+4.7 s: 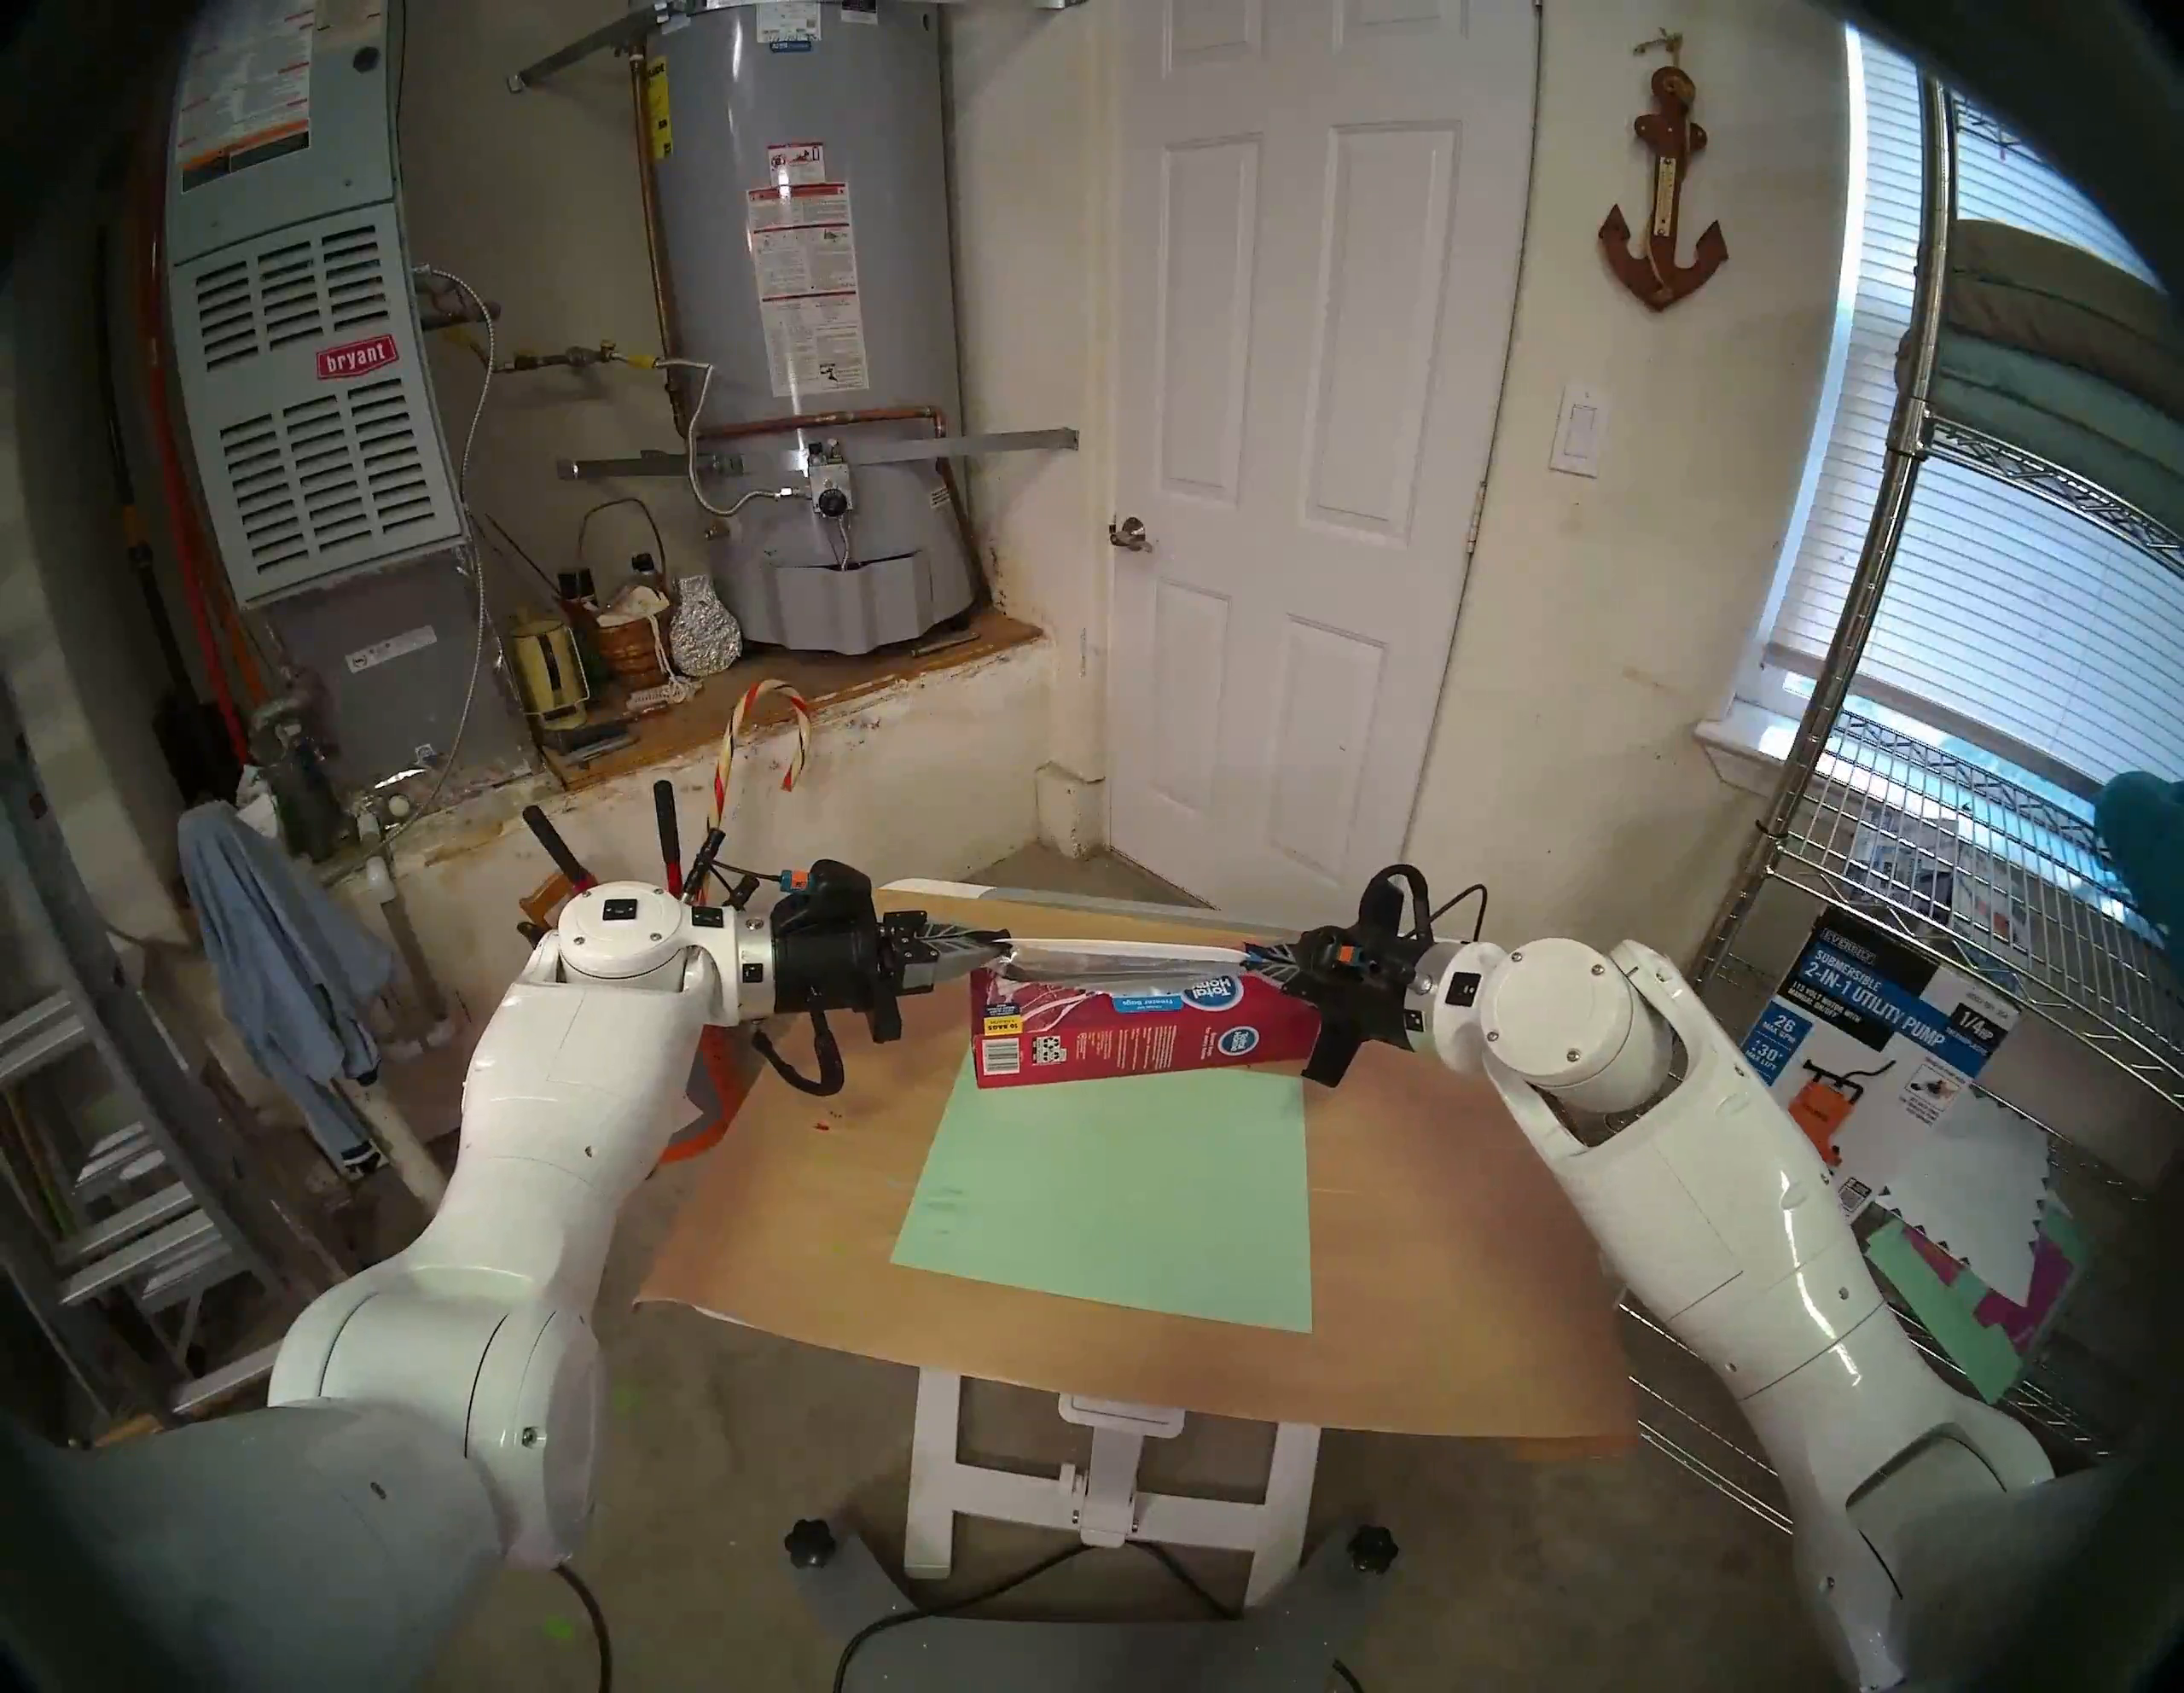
clear ziplock bag with blue slider: [1147, 969] [1149, 981] [1154, 990] [1172, 993] [1190, 996] stops
red cardboard box: [1150, 1017] [1148, 1030] [1151, 1041] [1170, 1043] [1190, 1044] stops
robot's left gripper: [999, 941]/[1000, 943] [992, 946]/[993, 948] [994, 950]/[995, 952] [994, 950]/[994, 952] [976, 942]/[977, 944] [963, 914]/[964, 916] [938, 782]/[939, 784] [926, 648]/[928, 650] [916, 626]/[919, 626] [949, 656]/[952, 656] [928, 716]/[931, 716]
robot's right gripper: [1255, 955]/[1254, 958] [1284, 976]/[1283, 980] [1309, 989]/[1307, 992] [1338, 999]/[1336, 1002] [1352, 987]/[1351, 992] [1383, 914]/[1341, 1005] [1493, 726]/[1413, 794] [1528, 712]/[1433, 751] [1569, 724]/[1466, 740] [1618, 743]/[1512, 743] [1659, 769]/[1554, 757]

